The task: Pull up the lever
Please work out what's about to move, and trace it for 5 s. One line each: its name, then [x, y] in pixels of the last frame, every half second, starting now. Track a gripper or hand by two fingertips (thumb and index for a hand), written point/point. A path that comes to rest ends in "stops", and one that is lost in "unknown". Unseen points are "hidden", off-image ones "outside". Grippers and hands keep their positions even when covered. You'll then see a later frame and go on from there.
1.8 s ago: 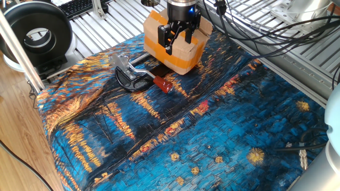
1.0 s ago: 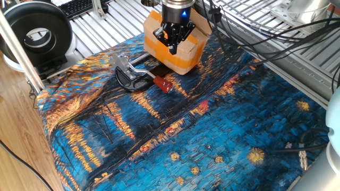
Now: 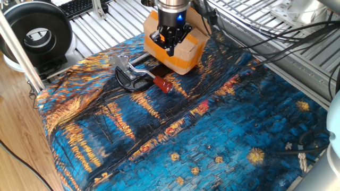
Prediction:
gripper: [169, 55]/[169, 55] [167, 56]/[167, 56] [164, 60]/[165, 60] [161, 65]/[162, 65] [161, 67]/[162, 66] [160, 65]/[160, 65] [162, 67]/[163, 67] [161, 69]/[163, 68] [155, 72]/[157, 71] [152, 74]/[155, 71] [149, 73]/[152, 70]

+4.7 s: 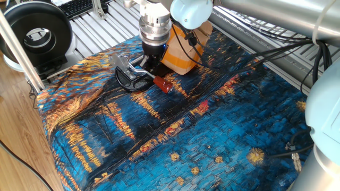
human hand with wristwatch: outside outside outside [82, 30]/[94, 32] [102, 59]/[109, 58] [113, 66]/[118, 57] [114, 68]/[119, 58] stops
gripper: [150, 74]/[154, 71] [147, 72]/[152, 68] [145, 71]/[150, 67] [146, 71]/[150, 67] [148, 72]/[152, 67] [143, 72]/[147, 68] [142, 71]/[146, 68] [146, 72]/[149, 68] [146, 74]/[150, 70] [147, 76]/[152, 72] [148, 76]/[152, 73]

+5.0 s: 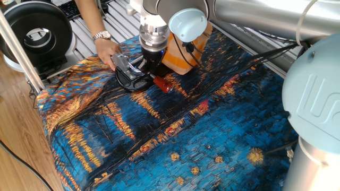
human hand with wristwatch: [115, 70]/[120, 58] [113, 67]/[120, 54] stops

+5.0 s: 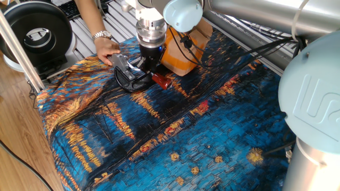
gripper: [147, 76]/[152, 72] [147, 77]/[154, 71] [148, 79]/[156, 73] [155, 83]/[163, 76] [155, 85]/[164, 77] [160, 83]/[169, 75] [173, 88]/[181, 80] [177, 94]/[183, 88] [174, 97]/[180, 91] [169, 97]/[175, 92] [165, 93]/[171, 87]

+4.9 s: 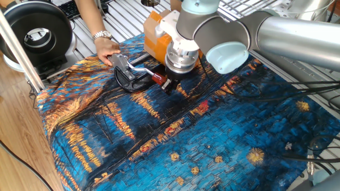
gripper: [165, 94]/[171, 88] [162, 90]/[168, 84] [156, 80]/[163, 73] [152, 68]/[159, 63] [148, 67]/[154, 63] [162, 71]/[167, 67] [167, 72]/[173, 68] [170, 76]/[175, 71] [162, 72]/[167, 68] [155, 67]/[162, 62] [151, 63]/[157, 58]

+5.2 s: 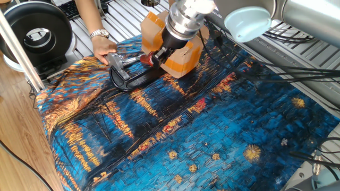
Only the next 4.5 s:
human hand with wristwatch: [108, 64]/[116, 51] [107, 64]/[115, 51] [107, 64]/[115, 51] [108, 64]/[116, 51] [108, 64]/[116, 51] [108, 64]/[116, 51] [107, 64]/[120, 52] [104, 63]/[135, 57] [106, 65]/[136, 62] [108, 66]/[138, 62]
gripper: [149, 62]/[156, 57] [144, 61]/[152, 56] [145, 60]/[152, 56] [145, 59]/[152, 55] [165, 68]/[167, 66] [163, 73]/[167, 70] [158, 69]/[162, 66] [154, 68]/[158, 65] [151, 69]/[155, 65] [156, 69]/[160, 66]

